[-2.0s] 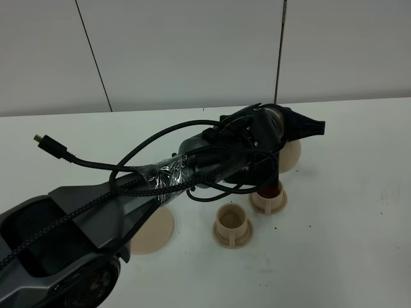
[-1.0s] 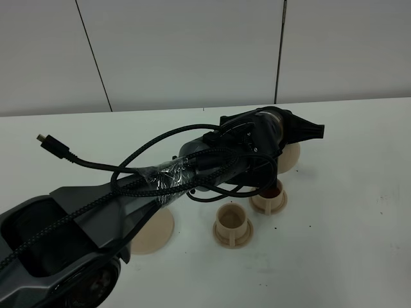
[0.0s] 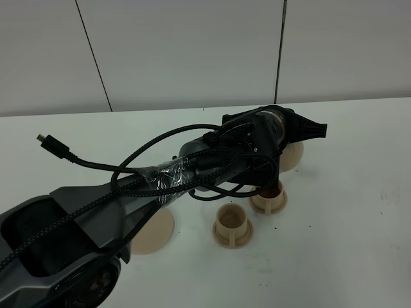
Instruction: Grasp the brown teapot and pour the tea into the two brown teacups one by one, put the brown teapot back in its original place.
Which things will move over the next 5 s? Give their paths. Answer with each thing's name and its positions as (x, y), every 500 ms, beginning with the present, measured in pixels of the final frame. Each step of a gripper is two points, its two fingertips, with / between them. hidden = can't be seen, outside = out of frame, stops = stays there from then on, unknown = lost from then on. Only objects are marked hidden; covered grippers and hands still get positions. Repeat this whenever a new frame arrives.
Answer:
brown teapot: (279, 150) (280, 150) (280, 150) (279, 150) (279, 150) (279, 150) (275, 148) (266, 144) (259, 142) (250, 140) (241, 138)
black robot gripper: (285, 124)/(277, 120) (285, 124)/(278, 120) (286, 124)/(278, 120) (285, 124)/(277, 120) (285, 124)/(277, 120) (285, 124)/(277, 120) (278, 122)/(270, 118) (263, 119)/(256, 116) (249, 121)/(243, 116) (233, 124)/(229, 118) (216, 128)/(215, 121)

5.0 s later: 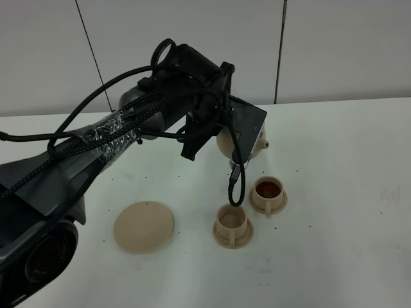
brown teapot: (241, 138) (223, 153) (227, 158) (221, 163) (212, 165) (208, 160) (205, 153) (178, 168) (160, 182) (163, 184) (172, 181)
black robot gripper: (216, 128)/(215, 121) (198, 150)/(198, 143) (202, 160)/(202, 153) (196, 168)/(196, 160) (188, 170)/(187, 163) (182, 163)/(182, 156) (177, 155)/(177, 148) (149, 166)/(150, 159) (130, 177)/(132, 170) (135, 173)/(139, 167) (146, 167)/(151, 161)

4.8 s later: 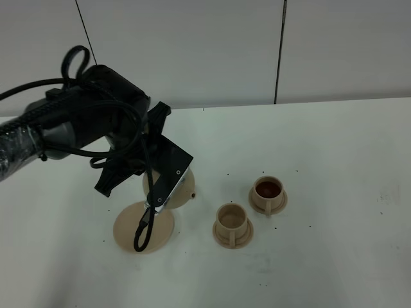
brown teapot: (169, 182) (178, 179) (188, 176) (196, 173) (197, 171) (199, 168) (201, 168) (205, 177) (200, 180) (204, 180) (207, 178)
black robot gripper: (143, 168)/(147, 162) (154, 164)/(159, 158) (165, 159)/(170, 154) (174, 156)/(179, 151) (175, 154)/(180, 149) (177, 153)/(181, 148) (179, 153)/(184, 148) (184, 161)/(189, 155) (180, 164)/(186, 158) (184, 163)/(190, 158) (189, 158)/(195, 153)

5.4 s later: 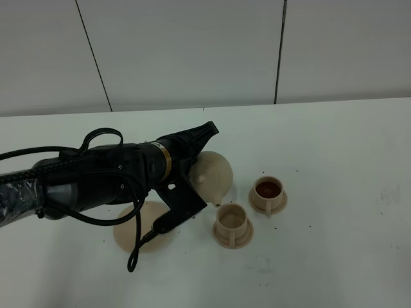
brown teapot: (209, 175) (212, 175) (215, 176) (218, 172) (221, 168) (223, 172) (227, 175) (230, 175) (230, 175) (235, 172) (239, 170)
black robot gripper: (193, 154)/(200, 150) (197, 154)/(203, 149) (201, 153)/(207, 149) (205, 150)/(211, 145) (208, 145)/(215, 141) (214, 149)/(221, 145) (218, 151)/(225, 147) (222, 150)/(229, 146) (223, 150)/(231, 146) (228, 147)/(236, 143) (232, 144)/(239, 140)

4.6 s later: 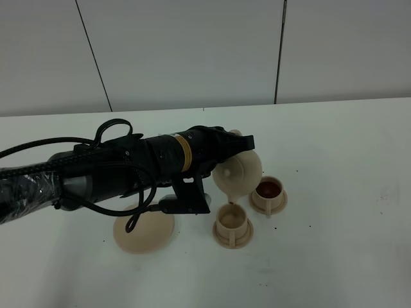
black robot gripper: (231, 145)/(238, 141) (233, 144)/(240, 140) (236, 148)/(243, 144) (238, 145)/(245, 144) (234, 146)/(241, 148) (234, 146)/(241, 151) stops

